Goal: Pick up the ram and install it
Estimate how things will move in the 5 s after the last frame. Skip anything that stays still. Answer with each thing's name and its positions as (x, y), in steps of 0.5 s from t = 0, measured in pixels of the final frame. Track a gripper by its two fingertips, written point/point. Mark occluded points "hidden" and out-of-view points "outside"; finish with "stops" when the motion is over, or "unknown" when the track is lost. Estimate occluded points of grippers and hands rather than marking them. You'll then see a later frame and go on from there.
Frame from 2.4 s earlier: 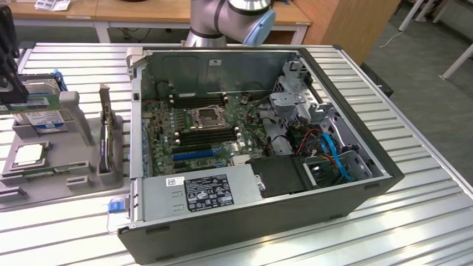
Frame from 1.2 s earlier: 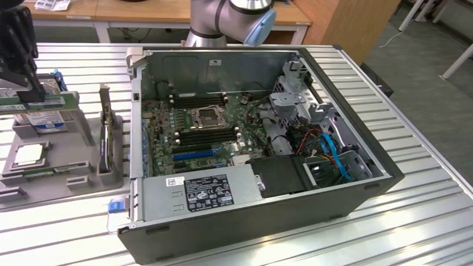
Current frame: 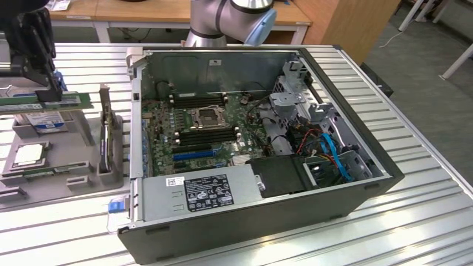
green RAM stick: (31, 103) (37, 103) (43, 103) (49, 103) (55, 103) (60, 103) (66, 103) (71, 102) (76, 102) (82, 102) (89, 101)
black robot gripper: (50, 101)/(51, 98) (55, 101)/(57, 97) (61, 100)/(63, 97) (67, 100)/(69, 97) (74, 100)/(76, 97) (80, 100)/(82, 97) (86, 100)/(87, 96) (91, 100)/(93, 96) (96, 100)/(98, 96) (102, 99)/(103, 95) (109, 99)/(110, 95)

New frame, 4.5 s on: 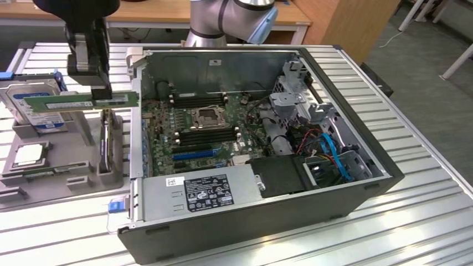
green RAM stick: (82, 102) (89, 101) (96, 101) (103, 101) (111, 101) (120, 100) (129, 100) (137, 99) (145, 99) (152, 99) (160, 98)
black robot gripper: (102, 99)/(103, 95) (109, 99)/(110, 95) (117, 99)/(118, 95) (124, 98)/(125, 95) (132, 98)/(133, 94) (140, 98)/(141, 94) (148, 98)/(149, 94) (156, 97)/(157, 94) (164, 97)/(164, 93) (171, 97)/(171, 93) (179, 96)/(179, 92)

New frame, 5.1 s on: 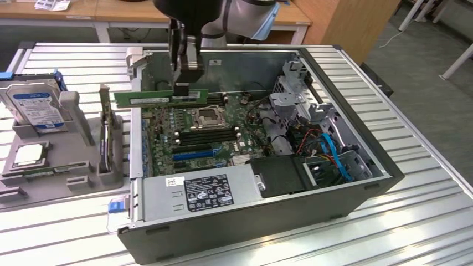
green RAM stick: (161, 98) (169, 98) (177, 97) (184, 97) (191, 97) (198, 97) (205, 97) (212, 96) (216, 96) stops
black robot gripper: (181, 96)/(181, 92) (189, 96)/(189, 92) (197, 95)/(196, 92) (203, 95)/(203, 91) (210, 94)/(210, 91) (217, 94)/(217, 91) (224, 94)/(224, 91) (231, 94)/(230, 90) (235, 93)/(235, 90) stops

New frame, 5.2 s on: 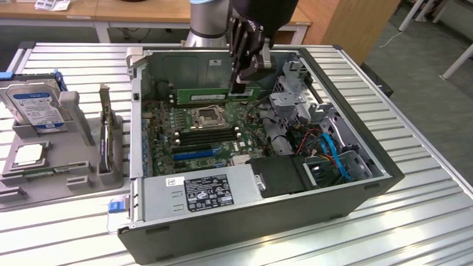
green RAM stick: (218, 96) (219, 96) (220, 96) (220, 95) (220, 94) (220, 93) (219, 91) (218, 89) (218, 87) stops
black robot gripper: (238, 93)/(237, 90) (239, 93)/(238, 90) (239, 93)/(239, 90) (239, 92)/(239, 90) (239, 91)/(238, 88) (238, 90)/(238, 87) (238, 88)/(237, 85) (237, 86)/(236, 83) (236, 84)/(235, 81) stops

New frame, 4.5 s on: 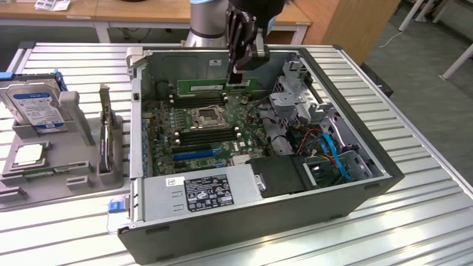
green RAM stick: (217, 86) (217, 84) (216, 83) (216, 81) (215, 80) (214, 78) (213, 76) (213, 75) (212, 74) stops
black robot gripper: (235, 83)/(234, 80) (234, 82)/(234, 79) (234, 80)/(233, 77) (233, 78)/(232, 75) (232, 77)/(231, 74) (231, 75)/(231, 72) (230, 74)/(230, 71) (230, 73)/(229, 70) (229, 71)/(228, 68) stops

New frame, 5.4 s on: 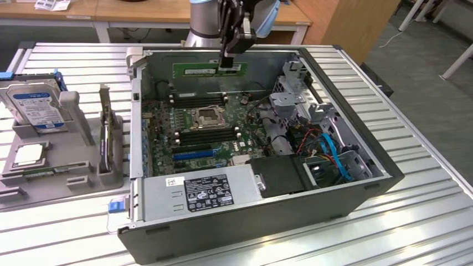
green RAM stick: (210, 70) (210, 70) (210, 70) (209, 71) (209, 72) (209, 75) (209, 77) (209, 79) (208, 81) (208, 83) (208, 86)
black robot gripper: (227, 67)/(226, 64) (227, 67)/(226, 64) (227, 67)/(226, 64) (226, 68)/(226, 65) (226, 70)/(225, 67) (226, 72)/(225, 69) (225, 74)/(225, 71) (225, 76)/(224, 73) (225, 79)/(224, 76) (225, 81)/(224, 78) (224, 83)/(223, 80)

